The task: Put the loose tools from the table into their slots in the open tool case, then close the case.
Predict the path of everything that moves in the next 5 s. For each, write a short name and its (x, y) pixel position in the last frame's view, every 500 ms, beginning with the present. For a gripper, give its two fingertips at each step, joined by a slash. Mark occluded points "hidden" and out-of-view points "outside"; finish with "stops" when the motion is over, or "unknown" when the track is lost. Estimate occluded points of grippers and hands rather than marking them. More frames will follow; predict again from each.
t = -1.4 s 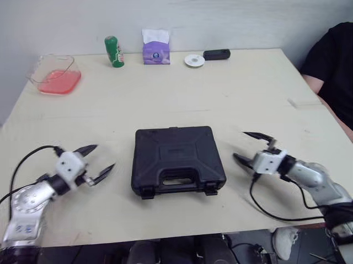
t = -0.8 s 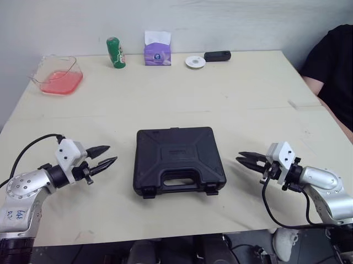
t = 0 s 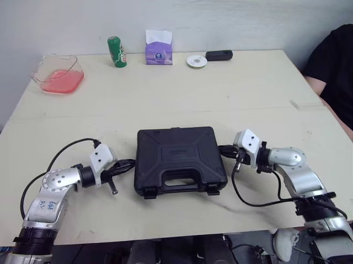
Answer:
left gripper: (136, 161)/(136, 163) (135, 173)/(136, 176) (125, 163)/(126, 165) (124, 144)/(125, 146) (132, 151)/(131, 154) (139, 158)/(138, 161) (133, 152)/(134, 155) (203, 134)/(204, 137) (211, 138)/(212, 141) (220, 142)/(221, 145) (221, 144)/(221, 147)
right gripper: (218, 147)/(218, 150) (222, 136)/(222, 139) (240, 143)/(238, 145) (245, 162)/(244, 165) (234, 164)/(232, 167) (222, 166)/(221, 169) (224, 160)/(223, 163) (238, 153)/(236, 156) (235, 154)/(234, 156) (233, 154)/(232, 157) (230, 151)/(229, 154)

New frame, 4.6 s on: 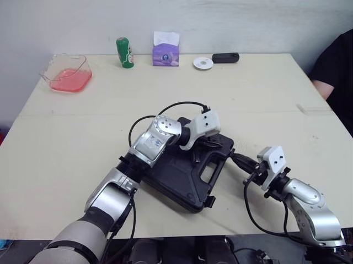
black plastic tool case: (186, 163) (184, 165) (178, 166) (181, 166) (185, 165) (187, 165) (188, 166) (185, 166) (182, 165) (181, 164) (179, 164)
left gripper: (222, 142)/(222, 146) (221, 145)/(221, 147) (217, 146)/(217, 148) (208, 164)/(207, 167) (198, 182)/(198, 185) (194, 192)/(193, 195) (195, 192)/(194, 195) (193, 191)/(192, 194) (182, 182)/(181, 187) (121, 153)/(126, 167) (56, 156)/(76, 173)
right gripper: (232, 154)/(231, 157) (229, 151)/(228, 153) (223, 151)/(222, 153) (224, 170)/(223, 173) (224, 190)/(224, 193) (217, 204)/(217, 207) (209, 203)/(208, 206) (207, 201)/(206, 204) (220, 189)/(218, 194) (281, 141)/(274, 155) (298, 116)/(285, 142)

